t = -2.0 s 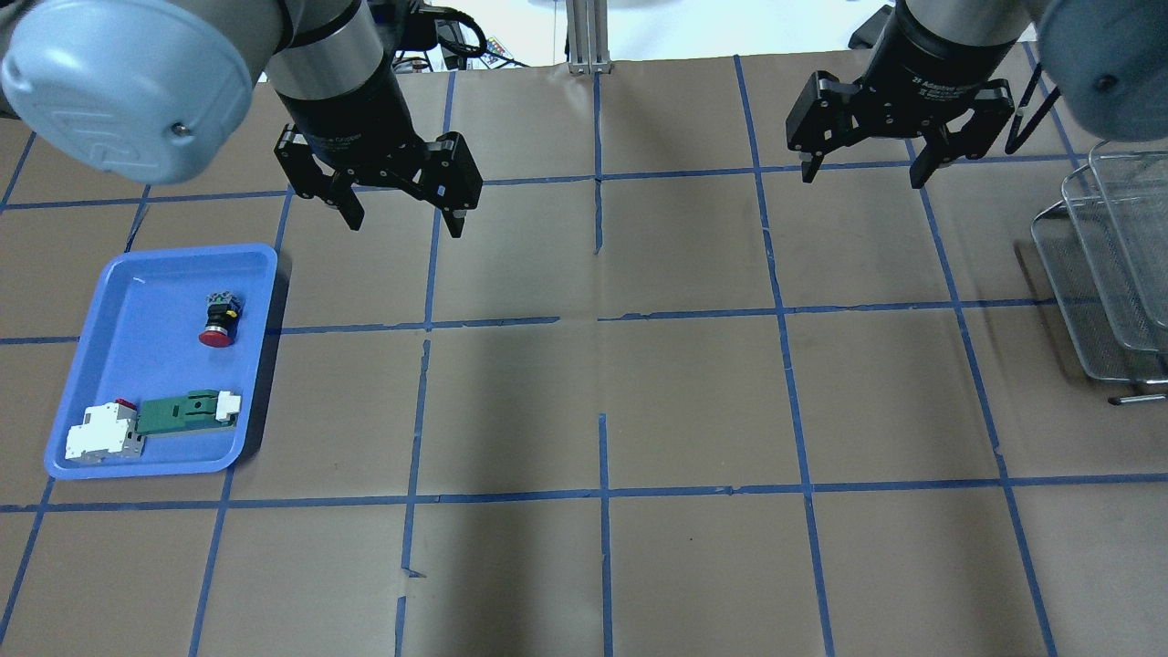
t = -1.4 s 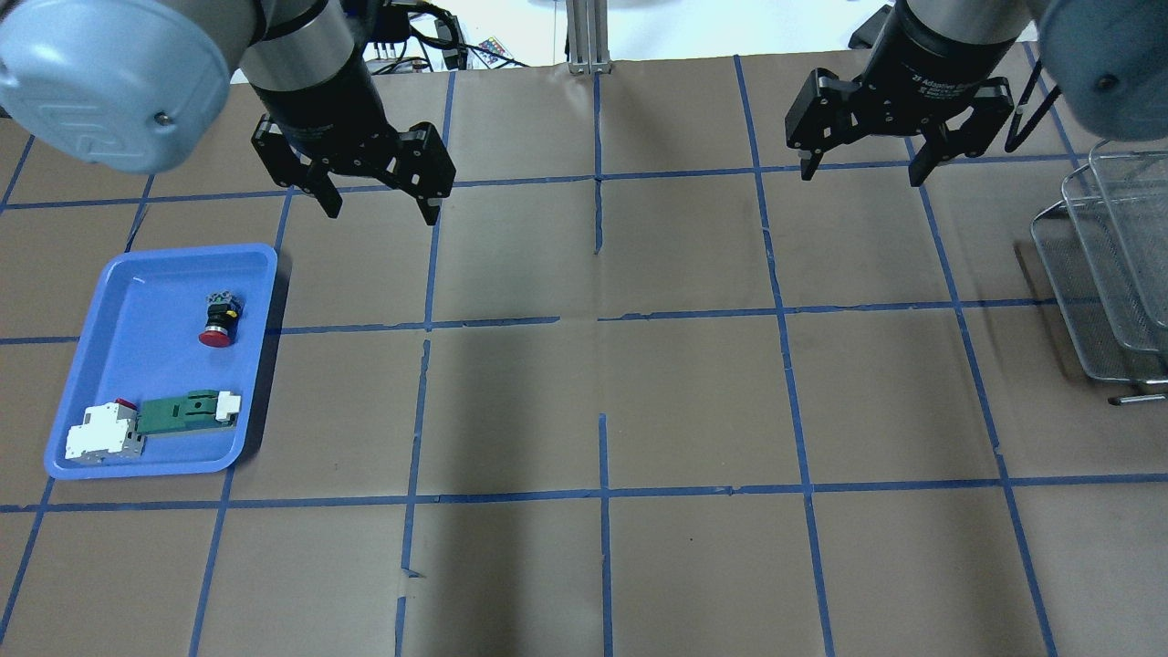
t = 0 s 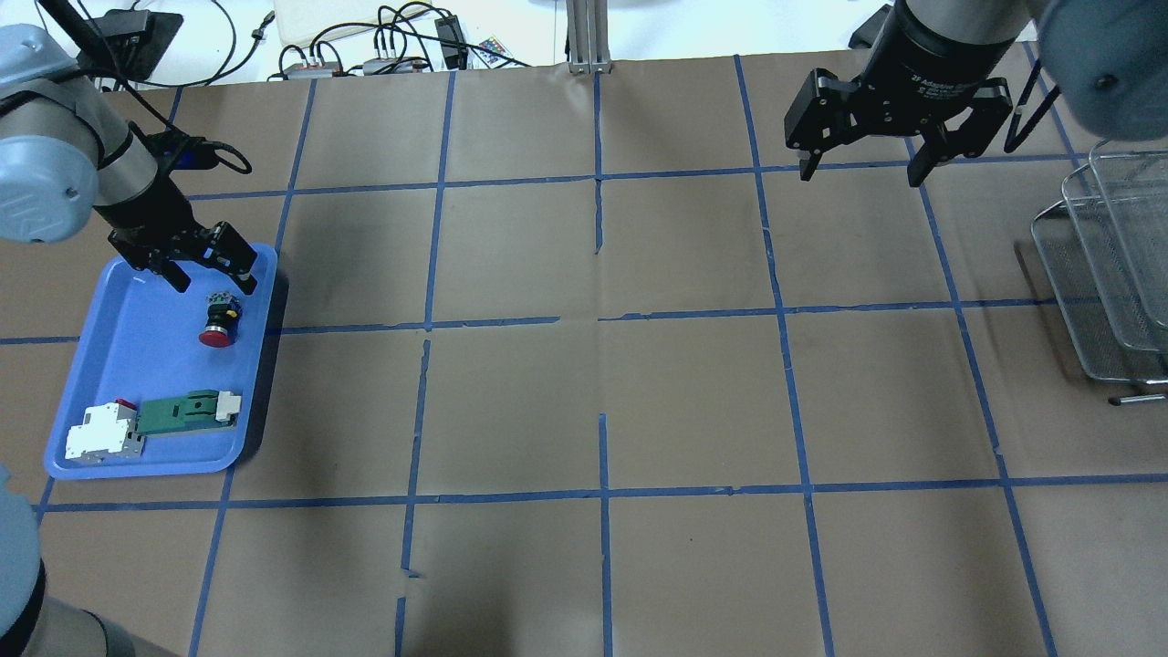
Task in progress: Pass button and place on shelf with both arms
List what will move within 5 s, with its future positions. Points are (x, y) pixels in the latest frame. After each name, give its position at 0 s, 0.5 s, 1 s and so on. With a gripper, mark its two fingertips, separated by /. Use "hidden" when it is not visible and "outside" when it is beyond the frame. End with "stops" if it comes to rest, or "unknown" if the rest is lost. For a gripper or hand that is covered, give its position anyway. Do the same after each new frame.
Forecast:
red-capped push button: (219, 319) (219, 319) (219, 319) (219, 319) (218, 316) (210, 280) (281, 225) (406, 224) (540, 234) (660, 244) (707, 237)
robot's left gripper: (187, 286)/(249, 287) (180, 302)/(237, 309) (185, 314)/(240, 320) (197, 335)/(246, 340) (206, 334)/(228, 338) (197, 293)/(214, 304) (252, 228)/(259, 246) (394, 214)/(394, 235) (535, 228)/(533, 249) (643, 242)/(642, 265) (704, 239)/(702, 267)
robot's right gripper: (809, 174)/(909, 179) (809, 174)/(909, 178) (809, 175)/(909, 179) (809, 175)/(909, 179) (809, 176)/(909, 179) (813, 168)/(913, 171) (835, 155)/(923, 144) (898, 181)/(953, 145) (933, 216)/(944, 149) (910, 246)/(888, 167) (877, 263)/(854, 182)

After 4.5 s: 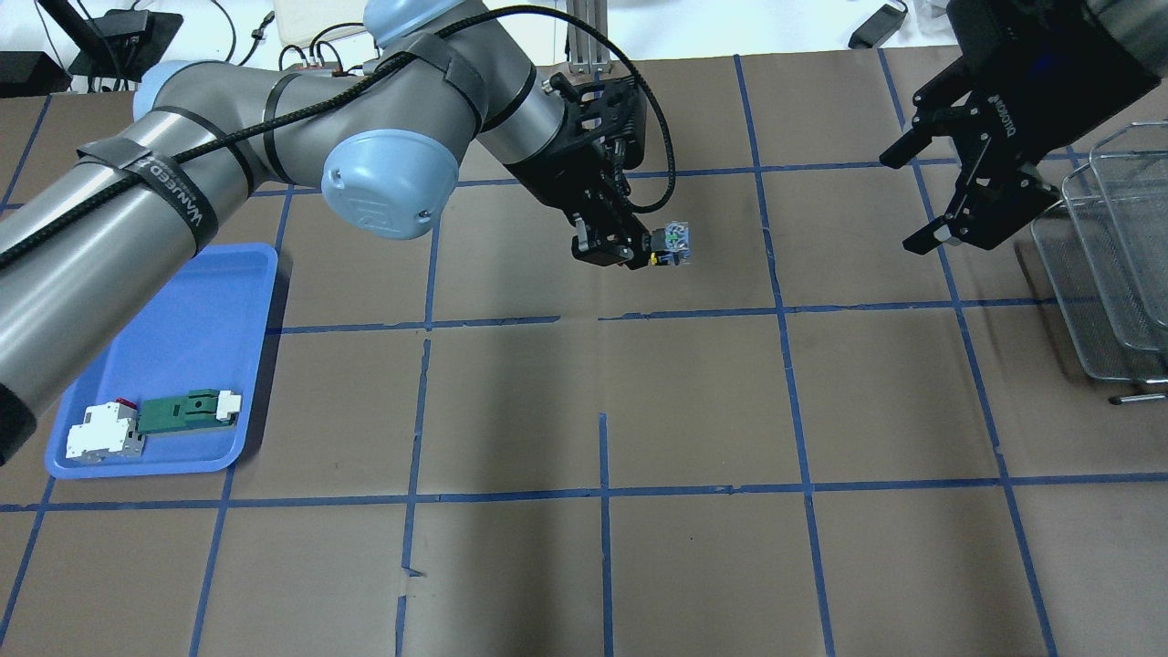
red-capped push button: (657, 245) (704, 237) (750, 230) (763, 228) (766, 229) (775, 232) (774, 243) stops
robot's left gripper: (637, 242)/(636, 265) (702, 240)/(700, 267) (736, 229)/(731, 259) (749, 220)/(745, 251) (749, 224)/(745, 255) (760, 227)/(756, 259) (760, 241)/(755, 273) (758, 252)/(754, 285) (760, 251)/(756, 285) stops
robot's right gripper: (913, 244)/(892, 165) (878, 262)/(855, 181) (863, 275)/(846, 188) (828, 295)/(819, 206) (826, 298)/(818, 206) (814, 285)/(802, 188) (805, 292)/(792, 196) (798, 271)/(791, 201) (797, 285)/(791, 222) (792, 290)/(788, 246) (793, 292)/(789, 249)

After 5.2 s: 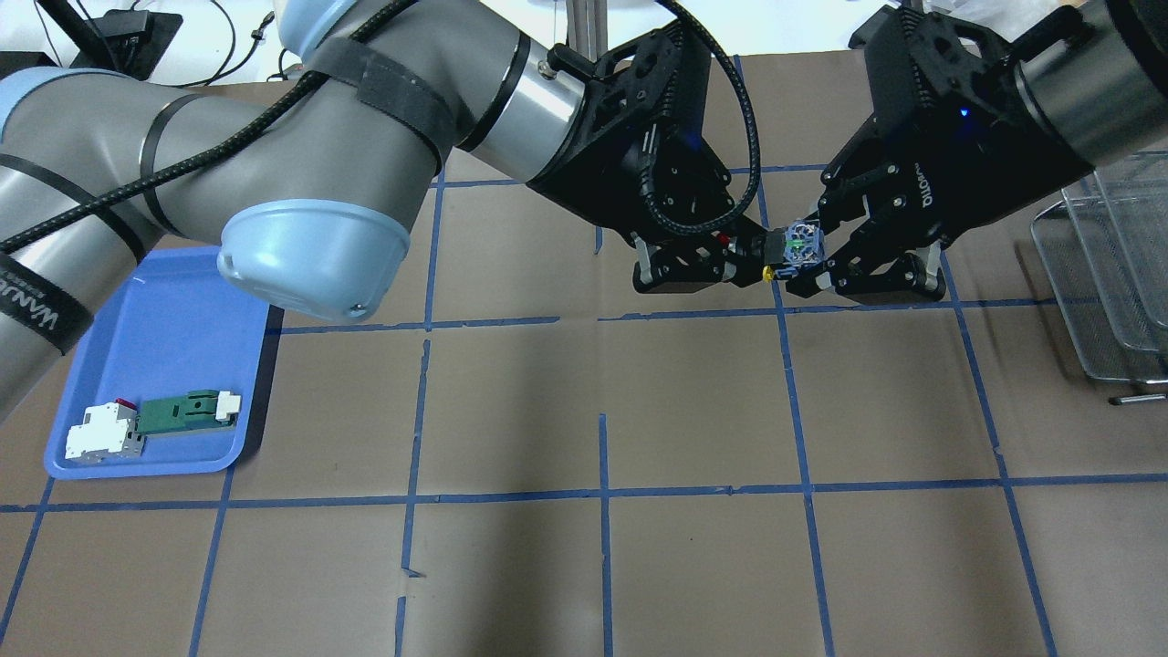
red-capped push button: (774, 250) (770, 250) (805, 255) (927, 232) (1095, 190) hidden hidden hidden hidden hidden hidden
robot's left gripper: (758, 239)/(757, 274) (750, 212)/(752, 284) (714, 178)/(727, 269) (570, 144)/(606, 224) (383, 140)/(452, 195) (332, 164)/(418, 192) (301, 196)/(396, 205) (295, 226)/(394, 227) (294, 238)/(394, 238) (293, 235)/(394, 235) (296, 228)/(396, 228)
robot's right gripper: (793, 292)/(789, 249) (794, 294)/(790, 250) (812, 299)/(808, 256) (937, 270)/(937, 229) (1139, 211)/(1145, 175) outside outside outside outside (1109, 208)/outside (940, 194)/(1037, 162)

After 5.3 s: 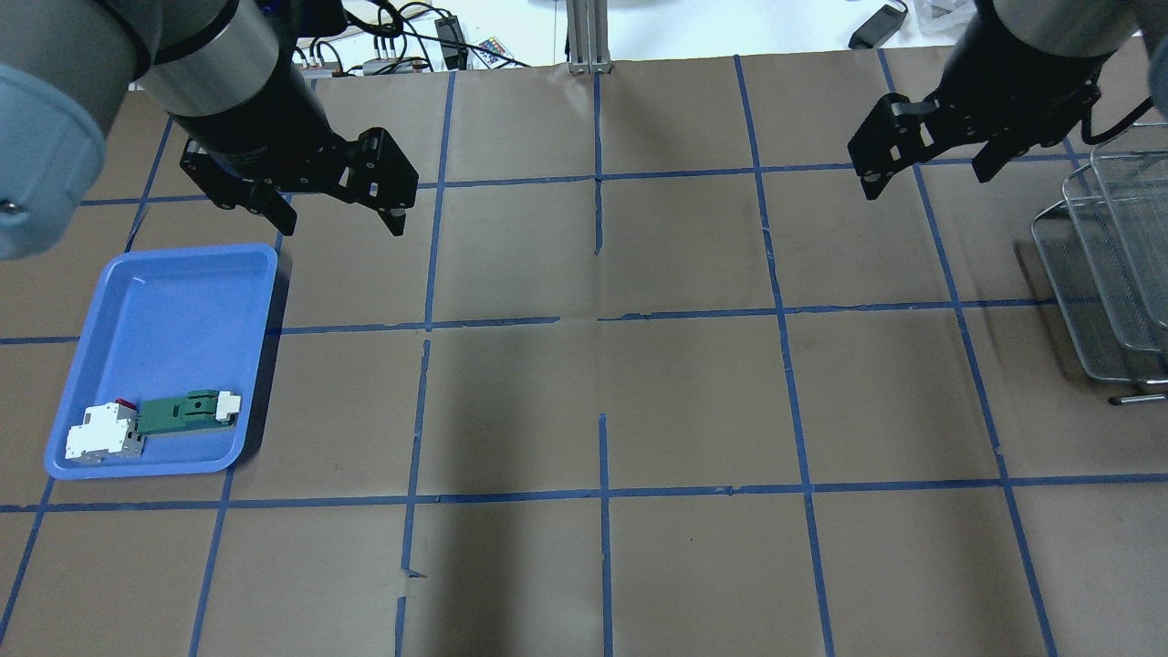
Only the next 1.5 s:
robot's right gripper: (877, 189)/(981, 171) (822, 197)/(926, 200) (822, 178)/(927, 186) (827, 179)/(932, 184)

